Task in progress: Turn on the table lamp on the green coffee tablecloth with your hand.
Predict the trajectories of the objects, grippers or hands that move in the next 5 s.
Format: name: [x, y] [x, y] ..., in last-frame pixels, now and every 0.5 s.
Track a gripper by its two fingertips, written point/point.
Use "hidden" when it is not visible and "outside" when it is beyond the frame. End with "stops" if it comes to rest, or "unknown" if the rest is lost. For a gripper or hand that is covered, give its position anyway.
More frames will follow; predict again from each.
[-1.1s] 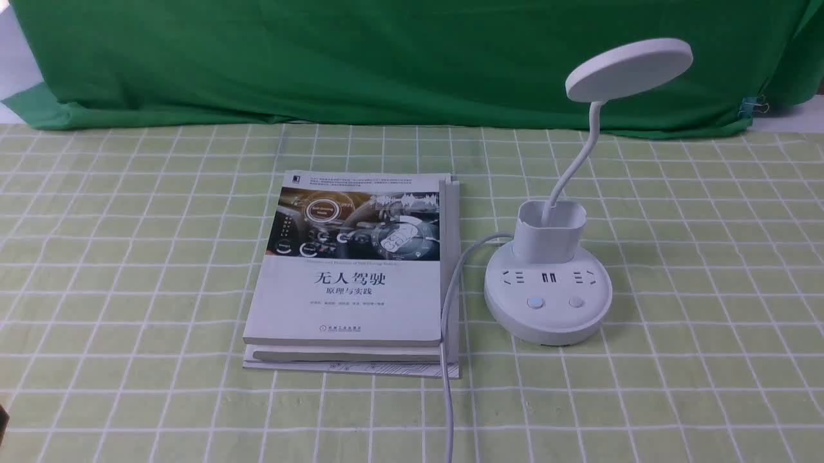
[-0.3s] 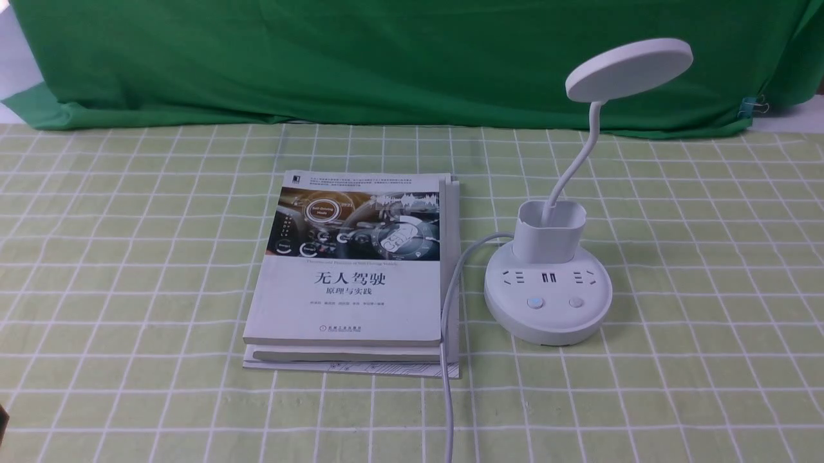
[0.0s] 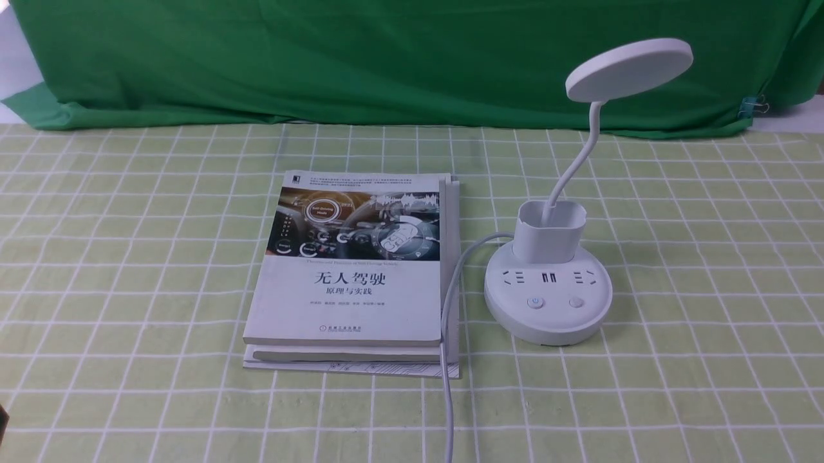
robot's right gripper: outside outside outside [668, 325]/[671, 325] [590, 297]/[593, 296] [577, 290]/[579, 289] [572, 296]/[575, 295] [595, 296]/[598, 295] [697, 386]/[701, 385] [777, 329]/[786, 327] outside

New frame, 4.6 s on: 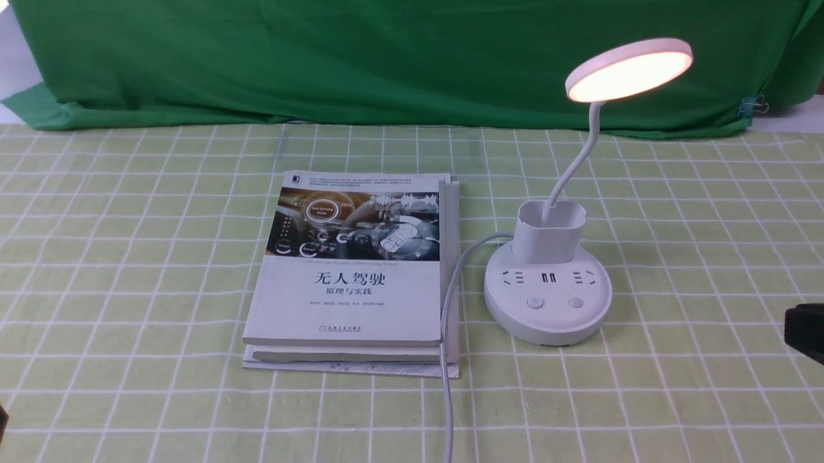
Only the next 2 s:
robot's right gripper: [790, 322]/[800, 319] outside outside outside outside

